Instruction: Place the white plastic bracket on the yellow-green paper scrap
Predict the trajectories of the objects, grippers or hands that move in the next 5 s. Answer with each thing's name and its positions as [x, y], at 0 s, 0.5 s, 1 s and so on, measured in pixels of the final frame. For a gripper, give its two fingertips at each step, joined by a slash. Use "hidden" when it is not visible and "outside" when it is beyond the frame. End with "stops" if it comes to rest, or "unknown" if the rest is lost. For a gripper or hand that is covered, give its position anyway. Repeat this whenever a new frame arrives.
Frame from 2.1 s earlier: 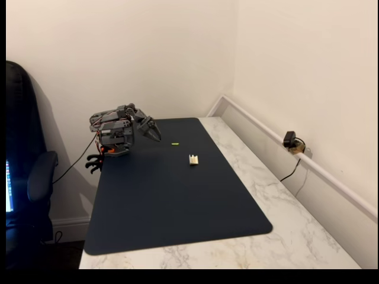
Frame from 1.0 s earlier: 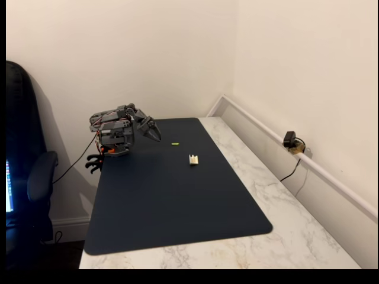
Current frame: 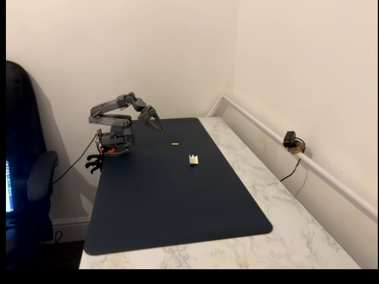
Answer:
white plastic bracket: [194, 160] [194, 160] [194, 160] [194, 160] [194, 160] [194, 160] [192, 158] [190, 155] [188, 152] [186, 131] [174, 134]
grey robot gripper: [162, 131]/[163, 130] [167, 124]/[169, 121] [175, 127]/[181, 124] [182, 143]/[198, 139] [183, 150]/[201, 147] [184, 157]/[203, 154] [184, 159]/[201, 156] [184, 157]/[197, 154] [183, 155]/[193, 152] [182, 134]/[191, 131] [170, 137]/[178, 134]

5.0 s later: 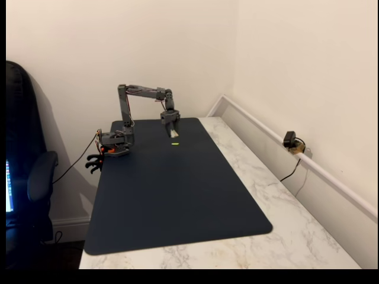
white plastic bracket: [174, 134] [174, 139] stops
grey robot gripper: [170, 137]/[178, 134] [171, 142]/[178, 138] [172, 138]/[177, 135] [173, 133]/[177, 131] [174, 129]/[176, 127] [170, 127]/[172, 124] [170, 131]/[172, 129] [166, 135]/[168, 133] [163, 138]/[164, 137] [161, 139]/[163, 138] [161, 140]/[162, 139]

